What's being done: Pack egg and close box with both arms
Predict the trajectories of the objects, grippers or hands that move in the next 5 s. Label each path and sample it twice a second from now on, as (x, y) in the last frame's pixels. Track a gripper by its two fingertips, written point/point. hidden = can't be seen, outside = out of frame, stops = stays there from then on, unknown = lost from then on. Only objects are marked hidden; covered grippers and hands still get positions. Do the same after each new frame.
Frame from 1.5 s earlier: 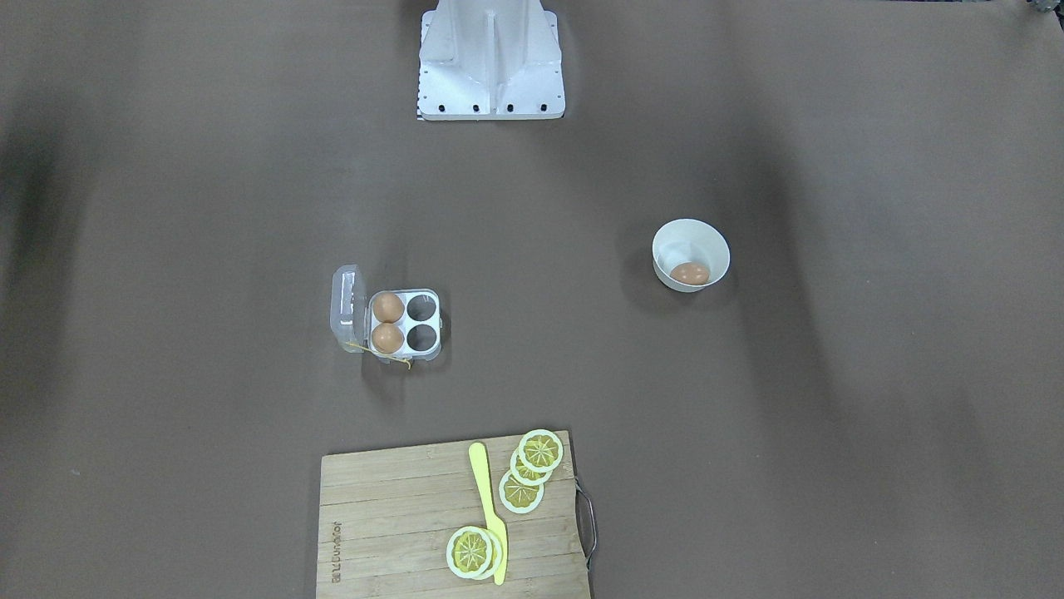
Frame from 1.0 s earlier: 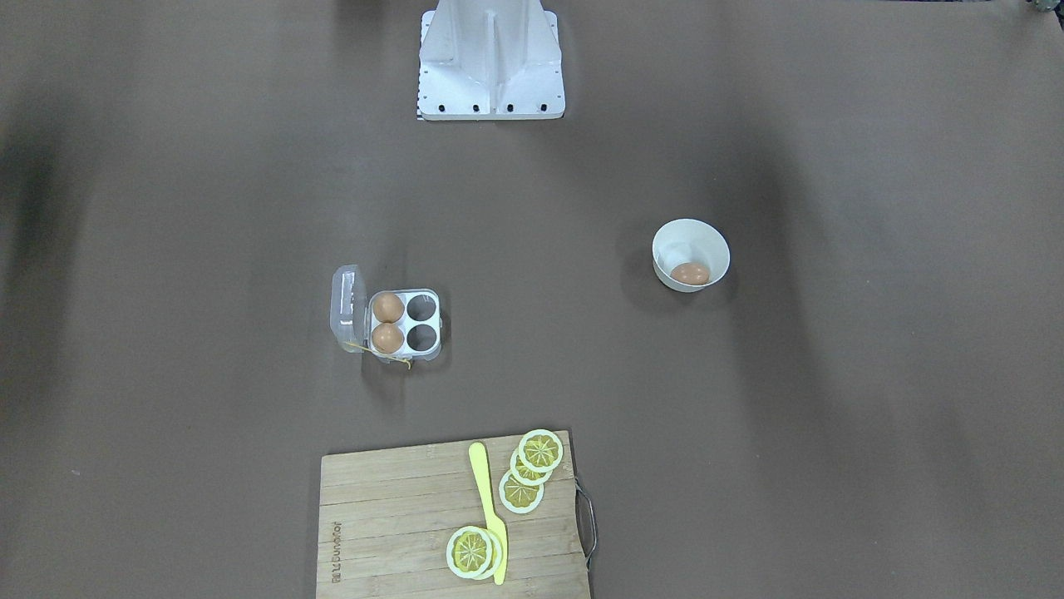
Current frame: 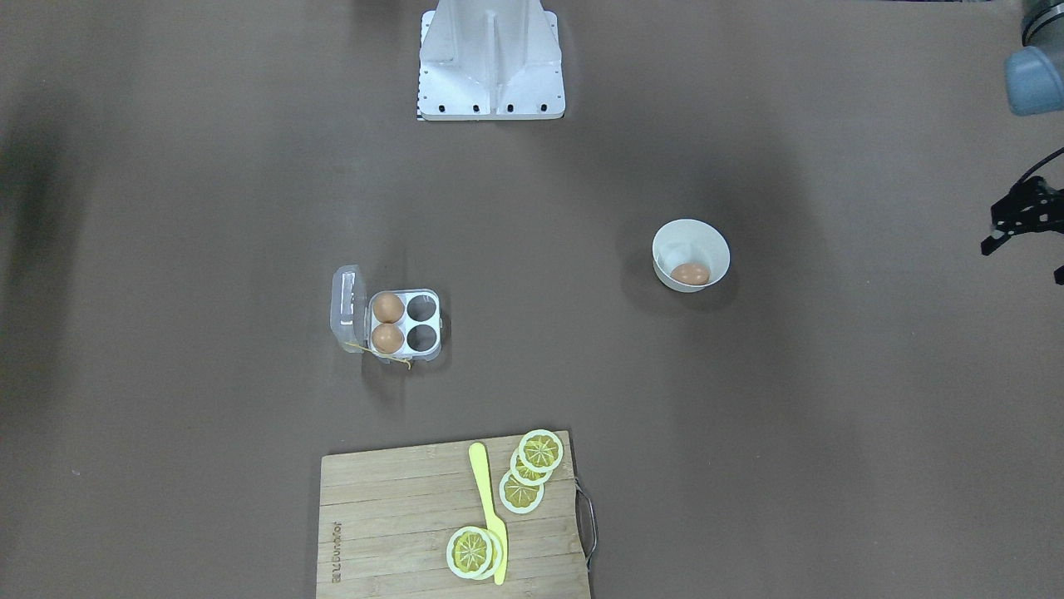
robot's left gripper: (1051, 279)/(984, 252) (945, 286)/(885, 254) (850, 287)/(794, 257) (776, 277)/(722, 250) (741, 267)/(693, 245) (720, 259)/(678, 237) (708, 255)/(666, 235) (706, 258)/(668, 240) (704, 258)/(668, 242) (708, 263)/(672, 247) (714, 274)/(677, 259)

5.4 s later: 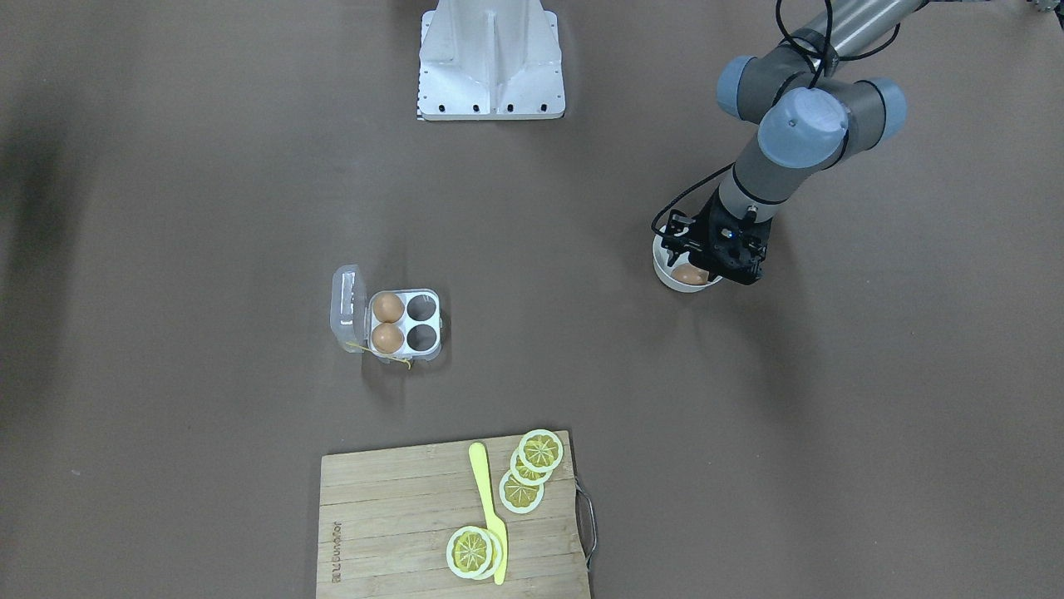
robot's left gripper: (708, 277)/(671, 263) (709, 280)/(672, 266) (710, 283)/(674, 269) (706, 283)/(672, 270) (702, 281)/(673, 269) (707, 283)/(671, 267) (700, 284)/(660, 265) (694, 285)/(655, 266) stops

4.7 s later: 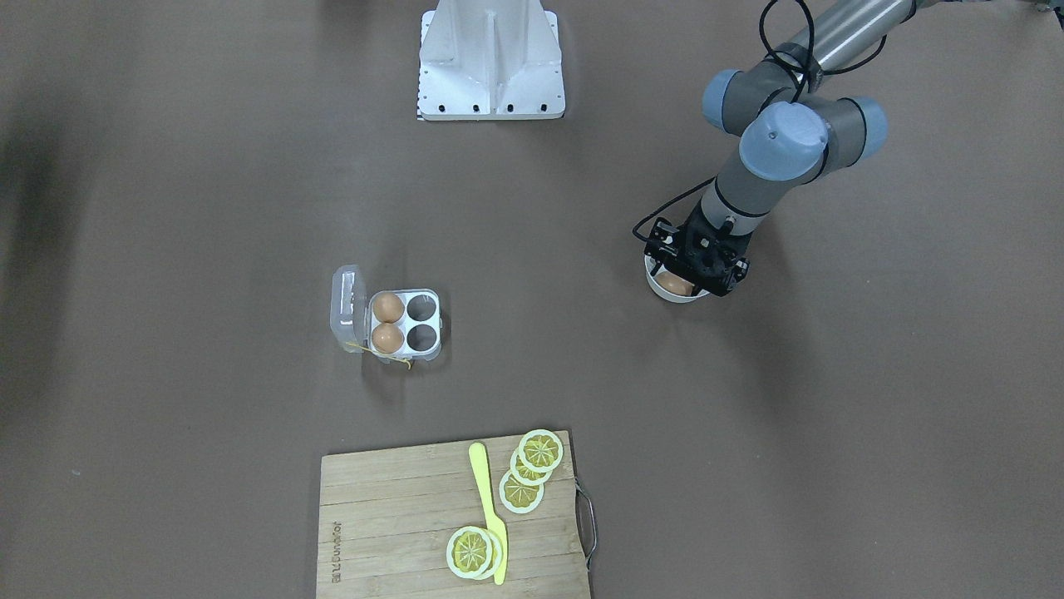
brown egg: (673, 281) (672, 279) (670, 278) (669, 276) (669, 273) (672, 263) (658, 262) (626, 269) (594, 277) (549, 292) (498, 309)
robot's left gripper: (692, 293)/(654, 273) (689, 291)/(655, 273) (686, 288)/(652, 270) (681, 287)/(649, 269) (681, 283)/(651, 267) (685, 272)/(656, 254) (691, 267)/(662, 247) (650, 274)/(617, 253) (593, 297)/(557, 277) (516, 324)/(478, 305) (488, 332)/(450, 313)

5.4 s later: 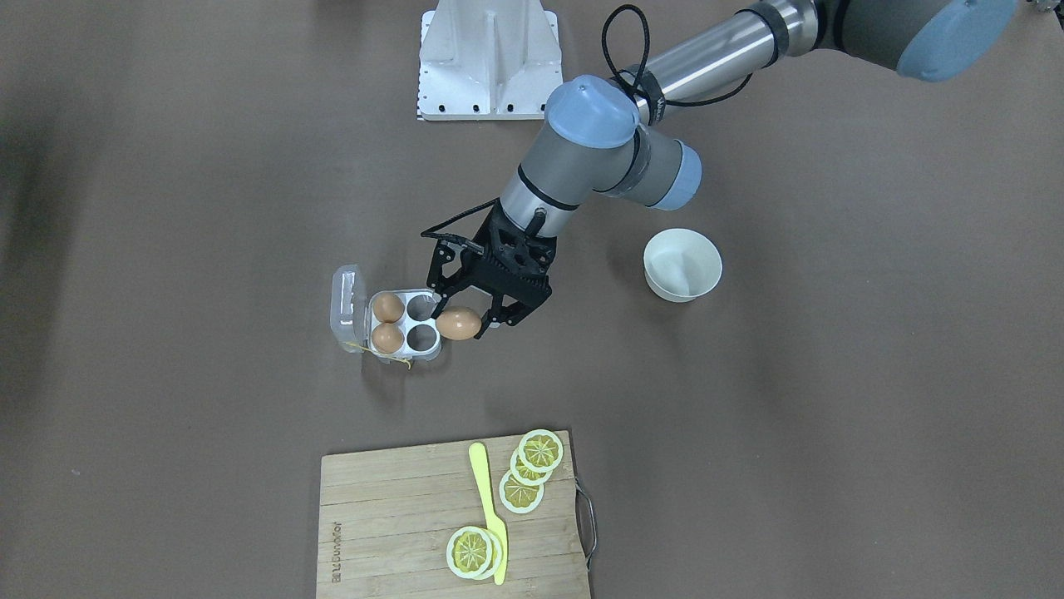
brown egg: (459, 323) (451, 323) (439, 317) (426, 310) (419, 311) (420, 323) (421, 335) stops
robot's left gripper: (473, 335)/(436, 318) (462, 330)/(426, 312) (442, 317)/(407, 298) (437, 314)/(403, 296) (436, 315)/(404, 298) (443, 318)/(401, 294) (453, 320)/(402, 293) (491, 329)/(440, 301) (641, 340)/(589, 309) (822, 340)/(767, 303) (946, 333)/(888, 294)
robot's right gripper: outside outside outside outside outside outside outside (34, 234)/outside (109, 238)/(32, 285) (194, 254)/(143, 291) (240, 272)/(210, 298)

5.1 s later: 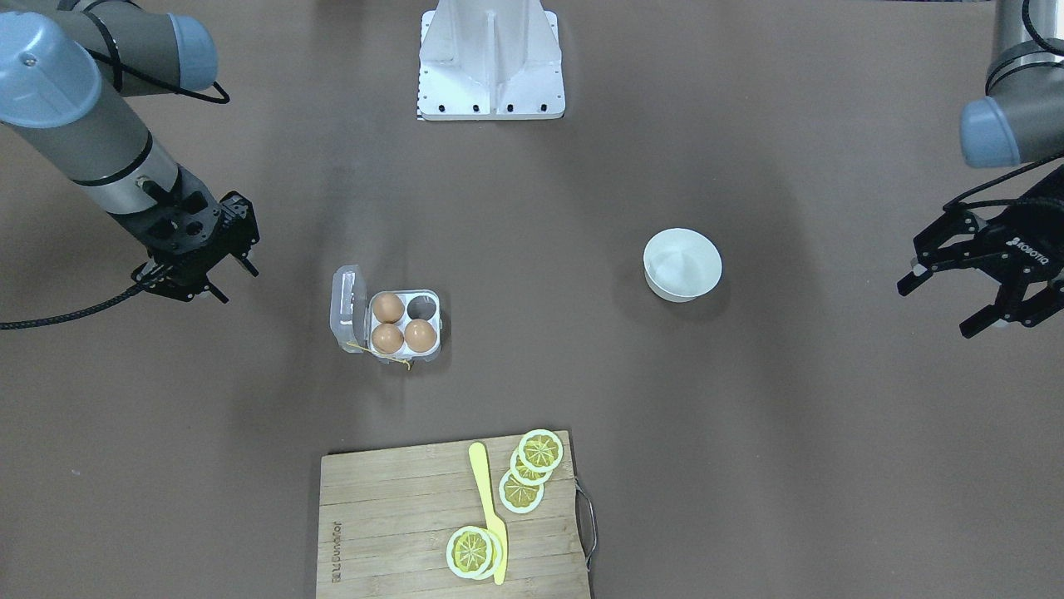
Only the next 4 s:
robot's left gripper: (959, 332)/(900, 293) (974, 327)/(915, 290) (974, 325)/(916, 288) (974, 323)/(917, 286) (973, 320)/(916, 283) (1007, 311)/(947, 273) outside/(1027, 264) outside outside
robot's right gripper: (251, 278)/(223, 303) (277, 294)/(258, 312) (314, 294)/(298, 311) (349, 293)/(334, 310) (378, 280)/(364, 299) (363, 279)/(328, 319) (225, 306)/(155, 357) (43, 321)/outside outside

